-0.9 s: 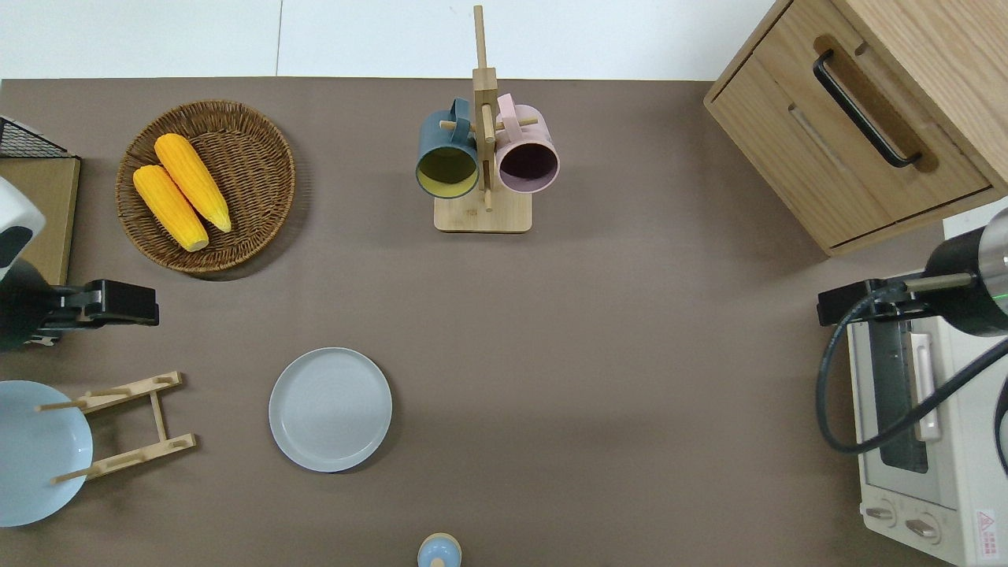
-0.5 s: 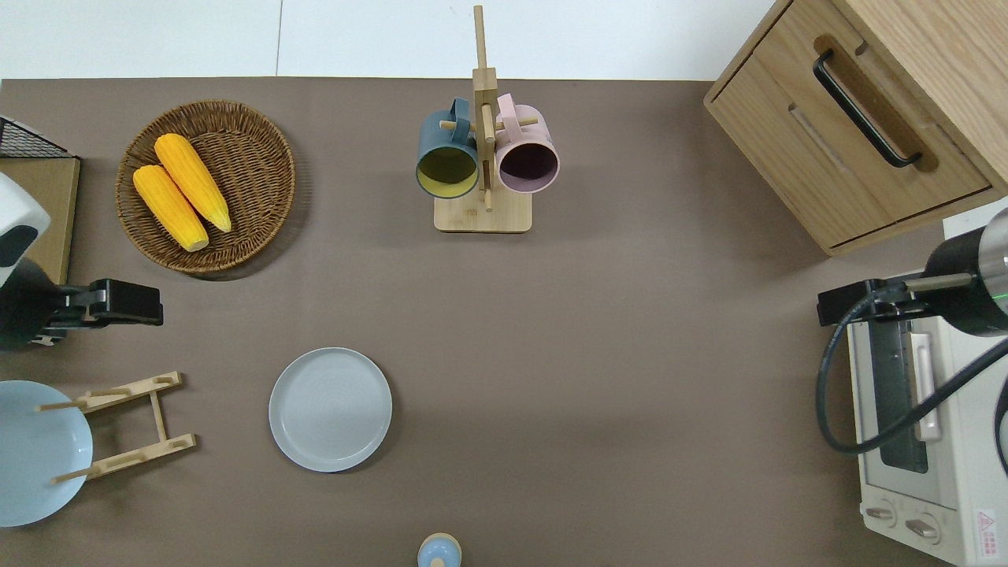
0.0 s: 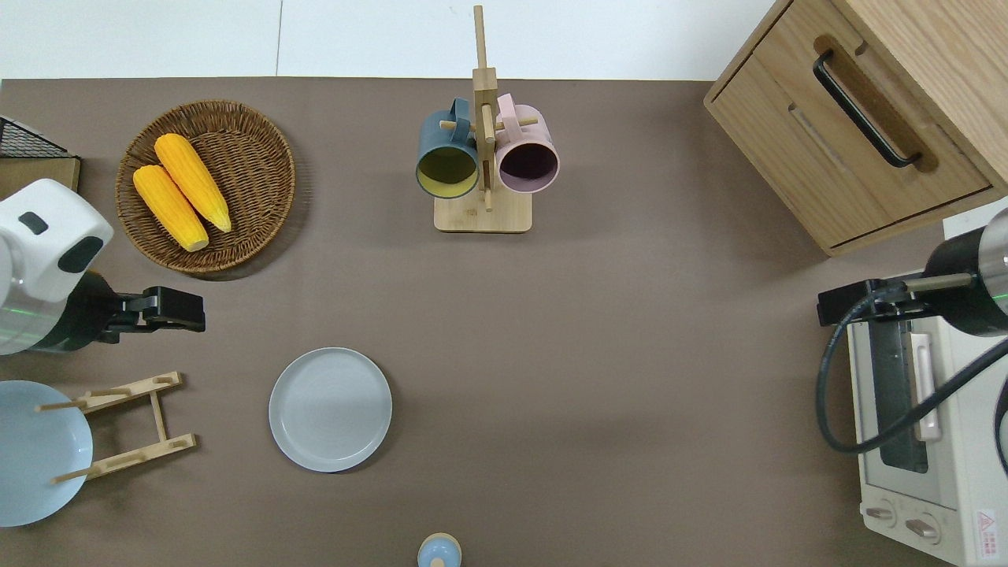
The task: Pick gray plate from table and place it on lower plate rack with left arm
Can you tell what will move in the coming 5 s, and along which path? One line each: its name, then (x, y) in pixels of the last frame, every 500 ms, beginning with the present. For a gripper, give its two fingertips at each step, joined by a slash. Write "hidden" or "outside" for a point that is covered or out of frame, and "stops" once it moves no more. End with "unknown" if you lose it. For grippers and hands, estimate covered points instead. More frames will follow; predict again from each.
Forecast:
gray plate: (331, 409) (331, 409) (331, 409) (331, 409) (331, 409) (331, 403) (332, 397) (327, 389) (302, 382) (215, 389) (128, 396)
robot's left gripper: (200, 323)/(119, 334) (248, 340)/(181, 352) (292, 363)/(234, 376) (304, 383)/(249, 397) (300, 404)/(271, 411) (285, 407)/(282, 407) (283, 407)/(281, 407) (270, 399)/(268, 400) (247, 393)/(245, 393) (153, 388)/(150, 388) (45, 399)/(41, 399)

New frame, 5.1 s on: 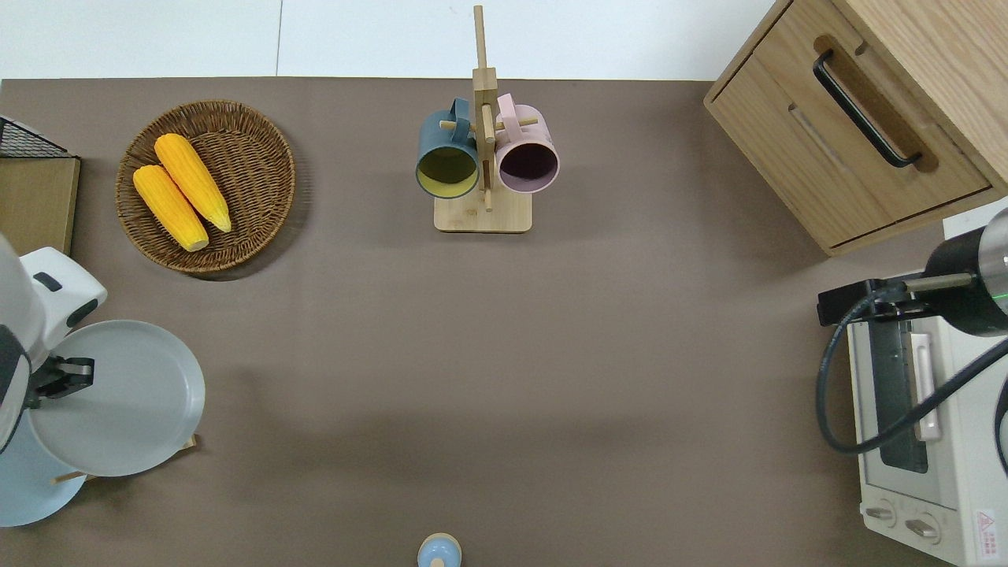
gray plate: (117, 397) (39, 418) (6, 424) (39, 424) (61, 425) (96, 422) (117, 416) (113, 422) stops
robot's left gripper: (33, 401)/(29, 401) outside outside outside outside (22, 434)/(19, 435) (55, 428)/(52, 429) (82, 422)/(44, 431) (119, 415)/(33, 427) (115, 391)/(17, 392) (164, 361)/(73, 368)

